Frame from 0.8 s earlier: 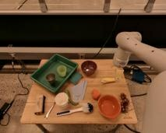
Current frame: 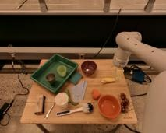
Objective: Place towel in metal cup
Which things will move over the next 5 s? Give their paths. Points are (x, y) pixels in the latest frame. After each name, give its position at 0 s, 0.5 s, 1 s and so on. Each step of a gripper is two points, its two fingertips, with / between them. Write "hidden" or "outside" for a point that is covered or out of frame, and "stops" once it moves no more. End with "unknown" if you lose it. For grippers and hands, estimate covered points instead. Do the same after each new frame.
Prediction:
robot's right gripper: (116, 83)/(111, 69) (116, 83)/(111, 69) (116, 83)/(111, 69) (116, 83)/(111, 69) (114, 83)/(109, 69) (98, 86)/(93, 72) (84, 92)/(78, 77) (81, 96)/(75, 82) (81, 96)/(75, 83) (82, 98)/(76, 84) (82, 98)/(78, 87)

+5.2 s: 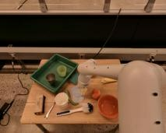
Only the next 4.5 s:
light grey towel: (79, 93) (79, 94) (80, 89) (78, 82) (73, 79) (62, 78) (50, 79) (45, 79) (48, 78) (52, 76)
robot's right gripper: (82, 97)/(78, 89) (80, 93)/(80, 92) (81, 89)/(80, 88) (80, 81)/(80, 80) (75, 77)/(74, 76) (63, 75)/(63, 75) (52, 77)/(51, 76) (47, 77)/(47, 76) (52, 77)/(48, 72) (57, 78)/(50, 68)

